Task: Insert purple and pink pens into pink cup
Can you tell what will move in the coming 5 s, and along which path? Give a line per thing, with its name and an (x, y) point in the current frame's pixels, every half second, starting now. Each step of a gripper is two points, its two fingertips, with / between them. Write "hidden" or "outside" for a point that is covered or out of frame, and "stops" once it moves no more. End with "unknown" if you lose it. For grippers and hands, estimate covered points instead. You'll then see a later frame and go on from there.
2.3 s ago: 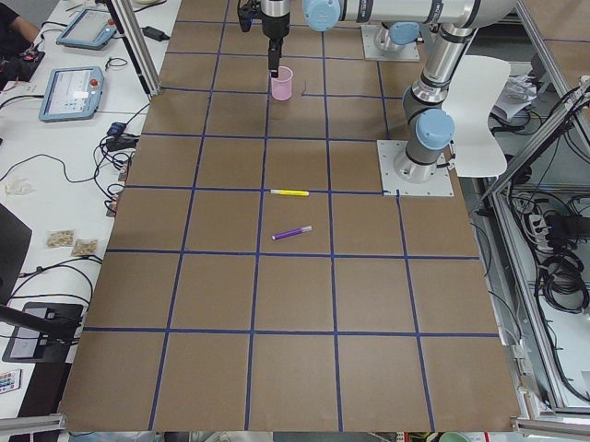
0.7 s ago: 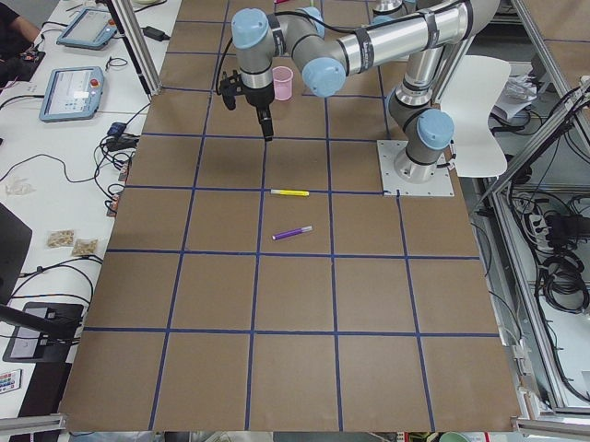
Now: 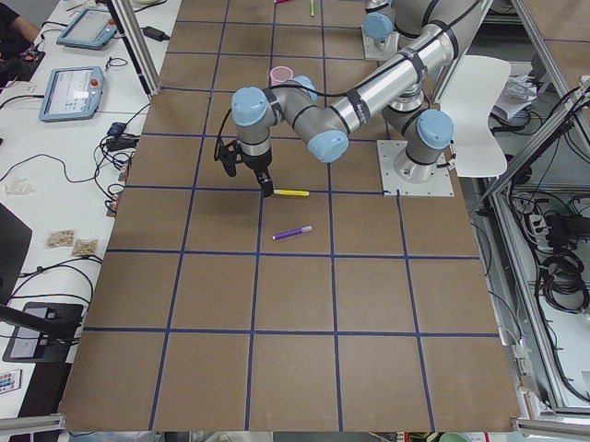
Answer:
purple pen: (292, 233) (292, 233) (292, 233) (292, 233) (289, 230) (287, 227) (279, 213) (264, 176) (261, 138) (260, 106) (265, 88)
pink pen: (283, 0) (283, 0) (283, 0) hidden hidden hidden (265, 54) (272, 65) (277, 75) (280, 81) (280, 81)
right gripper: (268, 196)/(266, 185) (275, 221)/(272, 210) (280, 244)/(277, 233) (280, 244)/(277, 234) (276, 239)/(274, 231) (273, 234)/(271, 228) (264, 219)/(263, 214) (250, 180)/(250, 176) (246, 141)/(246, 136) (247, 109)/(247, 105) (256, 90)/(255, 86)

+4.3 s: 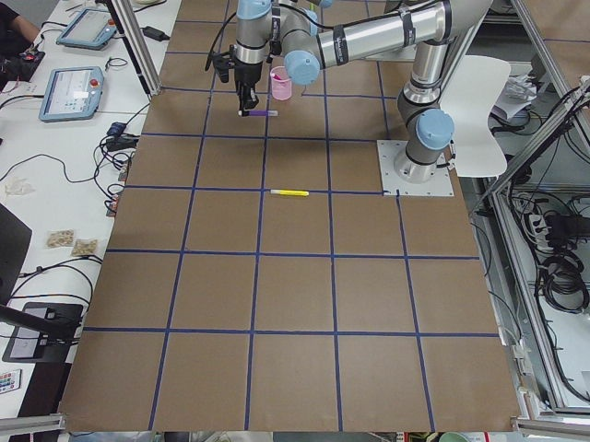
purple pen: (258, 113) (263, 95) (268, 76) (273, 65) (274, 69) (276, 73) (278, 77) stops
right gripper: (244, 116)/(244, 111) (253, 97)/(252, 93) (261, 78)/(259, 75) (267, 66)/(265, 63) (270, 69)/(266, 66) (273, 71)/(267, 66) (279, 71)/(268, 64) (284, 71)/(268, 62) (280, 77)/(269, 68) (275, 83)/(270, 74) (274, 87)/(272, 78)

